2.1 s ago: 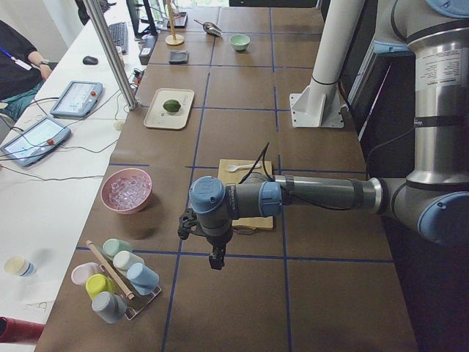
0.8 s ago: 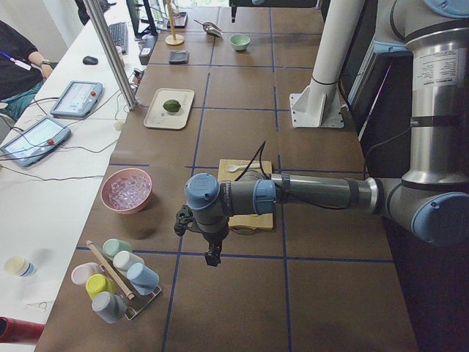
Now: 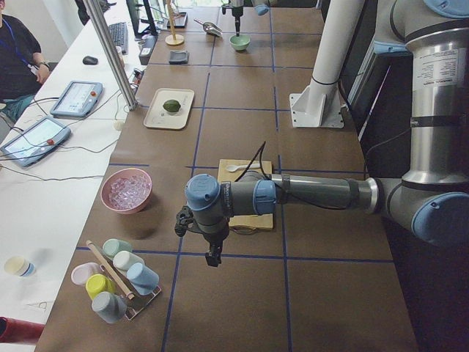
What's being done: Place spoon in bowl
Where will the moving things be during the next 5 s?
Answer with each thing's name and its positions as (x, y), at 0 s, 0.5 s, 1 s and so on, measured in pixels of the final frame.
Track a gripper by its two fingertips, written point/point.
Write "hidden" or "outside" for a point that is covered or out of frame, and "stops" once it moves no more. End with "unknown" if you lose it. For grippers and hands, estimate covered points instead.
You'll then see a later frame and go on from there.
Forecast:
green bowl: (240, 43) (240, 43) (237, 42) (230, 51) (228, 71) (231, 91) (231, 100) (232, 104) stops
robot's left gripper: (219, 262)/(226, 236) (220, 263)/(227, 237) (220, 263)/(227, 237) (218, 260)/(226, 234) (215, 255)/(223, 229) (204, 247)/(215, 223) (201, 246)/(213, 222) (200, 245)/(212, 222) (192, 238)/(205, 215) (193, 221)/(206, 200) (197, 200)/(207, 179)
robot's right gripper: (240, 38)/(240, 32) (241, 39)/(241, 37) (239, 37)/(239, 36) (230, 43)/(230, 43) (233, 67)/(233, 67) (235, 86)/(235, 85) (234, 96)/(234, 95) (235, 98)/(237, 96) (220, 76)/(225, 70) (212, 42)/(215, 35) (223, 13)/(221, 6)

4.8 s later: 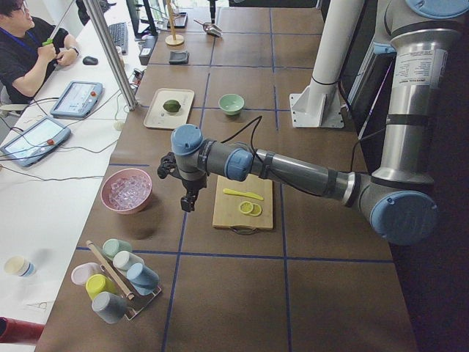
white spoon: hidden hidden (243, 167) (243, 167) (243, 167) (243, 167) (245, 166) (245, 165) (244, 161) (241, 136) (237, 111)
robot's left gripper: (193, 210)/(204, 189) (205, 187)/(211, 167) (222, 171)/(223, 154) (238, 170)/(236, 155) (240, 176)/(239, 162) (244, 172)/(243, 164) (244, 169)/(243, 165) (243, 168)/(243, 165) (243, 166)/(243, 164) (237, 145)/(237, 143) (234, 112)/(235, 110)
robot's right gripper: (215, 25)/(215, 18) (235, 5)/outside (244, 4)/outside stops

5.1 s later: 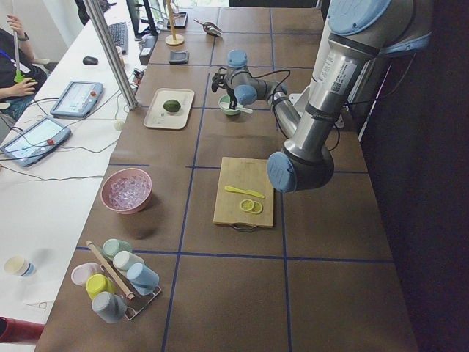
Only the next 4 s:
white spoon: (237, 109) (234, 97) (235, 99) (236, 102) (237, 105) stops
robot's left gripper: (234, 110)/(235, 107) (233, 98)/(234, 96) (230, 100)/(231, 98) (228, 105)/(232, 96) (227, 108)/(232, 96) (205, 125)/(215, 113) (185, 165)/(196, 149) (194, 216)/(204, 192) (208, 240)/(215, 214)

